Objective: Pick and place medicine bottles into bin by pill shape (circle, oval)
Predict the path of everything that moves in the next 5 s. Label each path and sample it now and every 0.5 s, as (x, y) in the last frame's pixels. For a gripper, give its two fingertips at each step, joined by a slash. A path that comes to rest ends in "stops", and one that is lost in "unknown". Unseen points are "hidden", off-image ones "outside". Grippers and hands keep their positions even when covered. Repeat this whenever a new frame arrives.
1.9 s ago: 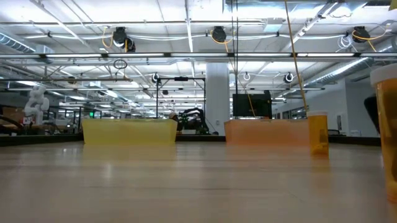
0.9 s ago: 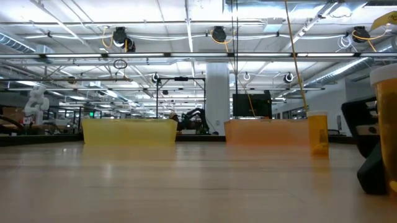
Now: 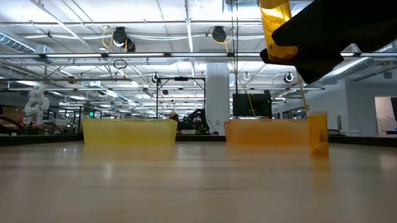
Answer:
amber pill bottle with white cap: (277, 24) (245, 13) (213, 2) (208, 0) (209, 1) (210, 1) (210, 2) (207, 2) (198, 2) (189, 2) (156, 0)
robot's right gripper: (273, 43)/(265, 57) (239, 14)/(234, 28) outside outside/(199, 7) outside/(200, 9) (201, 4)/(201, 15) (201, 4)/(201, 15) (201, 4)/(201, 15) (200, 3)/(201, 19) (211, 7)/(212, 33) (265, 9)/(251, 25)

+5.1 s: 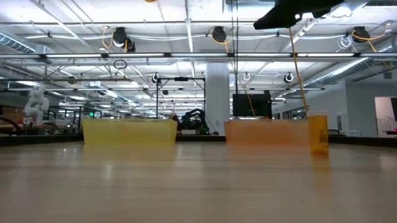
amber pill bottle with white cap: (151, 0) (137, 6) (140, 31) (148, 62) (147, 95) (143, 110) hidden hidden hidden hidden hidden
robot's left gripper: outside outside (136, 20)/(138, 17) (147, 55)/(149, 54) (146, 88)/(150, 87) (141, 105)/(147, 105) (140, 124)/(146, 124) (138, 126)/(147, 126) (138, 119)/(148, 119) (130, 94)/(139, 93) (123, 48)/(132, 45)
robot's right gripper: (270, 13)/(254, 26) (261, 18)/(251, 24) (259, 20)/(248, 27) (261, 24)/(250, 31) (262, 25)/(250, 31) (259, 31)/(249, 36) stops

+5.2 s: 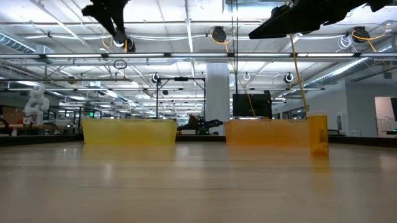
robot's left gripper: (115, 36)/(123, 33) (117, 21)/(122, 15) (119, 10)/(122, 3) (126, 1)/outside outside outside outside outside outside outside outside
robot's right gripper: (260, 32)/(249, 37) (259, 30)/(250, 38) (289, 18)/(273, 37) (369, 21)/(337, 48) (396, 60)/(360, 80) (395, 106)/(360, 117) (377, 129)/(345, 132) (369, 140)/(338, 139) (362, 143)/(333, 141) (347, 149)/(320, 145) (331, 153)/(310, 150)

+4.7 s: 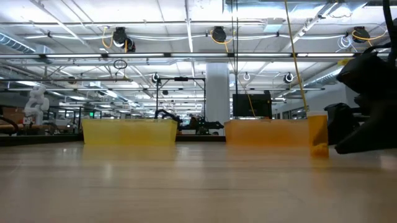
amber pill bottle with white cap: (318, 133) (318, 133) (319, 133) (313, 130) (276, 110) (234, 72) (210, 40) (210, 42) stops
robot's left gripper: outside outside outside outside outside outside outside (186, 18)/(185, 7) (206, 26)/(206, 17) (208, 34)/(208, 24) (208, 30)/(210, 18)
robot's right gripper: (336, 152)/(313, 148) (329, 158)/(310, 154) (316, 158)/(305, 156) (309, 156)/(303, 155) (267, 130)/(263, 132) (223, 85)/(223, 88) (201, 56)/(202, 59) stops

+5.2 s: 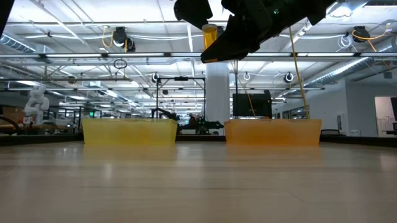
amber pill bottle with white cap: (210, 43) (210, 43) (210, 43) (210, 42) (209, 41) (208, 40) (194, 28) (171, 5) (167, 18) (163, 31) (164, 59)
robot's left gripper: (208, 32)/(210, 19) (212, 40)/(214, 30) (212, 40)/(213, 33) (213, 40)/(214, 34) (213, 39)/(214, 35) (212, 38)/(213, 34) (199, 27)/(199, 22) outside outside (162, 20)/(164, 18) (163, 60)/(167, 59)
robot's right gripper: (201, 58)/(202, 61) (201, 58)/(202, 61) (201, 58)/(202, 61) (200, 56)/(201, 59) (200, 56)/(201, 59) (200, 55)/(201, 59) (222, 60)/(220, 67) (246, 59)/(240, 66) (248, 89)/(242, 90) (248, 95)/(244, 95) (247, 96)/(246, 96)

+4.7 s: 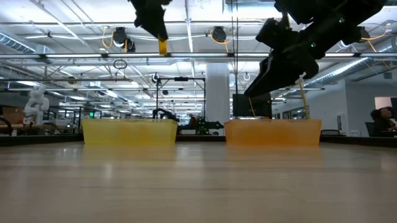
amber pill bottle with white cap: (163, 43) (165, 73) (167, 101) (169, 118) hidden hidden hidden hidden hidden hidden hidden
robot's left gripper: (164, 40)/(166, 38) (165, 73)/(169, 72) (168, 99)/(173, 99) (168, 120)/(173, 121) (163, 126)/(169, 127) (160, 125)/(170, 127) (161, 114)/(171, 116) (162, 78)/(171, 77) (138, 40)/(143, 34) (128, 7)/outside (135, 10)/(131, 1)
robot's right gripper: (247, 95)/(245, 95) (247, 96)/(246, 96) (248, 95)/(248, 95) (252, 97)/(252, 97) (251, 97)/(251, 97) (252, 97)/(251, 97) (251, 97)/(251, 97) (252, 97)/(251, 97) (251, 95)/(251, 95) (254, 61)/(254, 61) (273, 30)/(272, 30)

